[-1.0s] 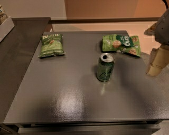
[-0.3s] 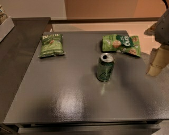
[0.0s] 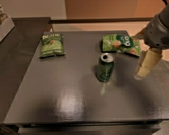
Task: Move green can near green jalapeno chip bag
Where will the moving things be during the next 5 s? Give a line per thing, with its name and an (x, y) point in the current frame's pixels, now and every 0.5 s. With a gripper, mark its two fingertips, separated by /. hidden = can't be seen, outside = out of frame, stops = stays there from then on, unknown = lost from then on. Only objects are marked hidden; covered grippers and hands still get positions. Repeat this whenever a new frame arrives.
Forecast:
green soda can: (106, 67) (106, 67) (106, 67) (106, 67) (105, 68) (104, 67) (100, 64) (92, 56) (85, 49) (78, 47) (75, 47)
robot gripper: (138, 78)/(136, 37) (127, 80)/(124, 42) (120, 80)/(116, 45) (115, 81)/(112, 46) (109, 78)/(108, 53) (104, 72)/(104, 57) (100, 68)/(101, 53) (91, 61)/(94, 46) (82, 54)/(86, 40) (75, 50)/(79, 38) (72, 50)/(76, 38)

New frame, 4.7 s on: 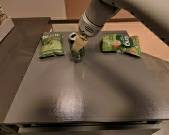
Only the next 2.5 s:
green soda can: (76, 46) (75, 47) (72, 48) stops
robot gripper: (73, 50)/(78, 37) (71, 50)/(76, 38) (69, 51)/(74, 39) (68, 50)/(73, 38) (67, 53)/(74, 34) (66, 57)/(76, 30)

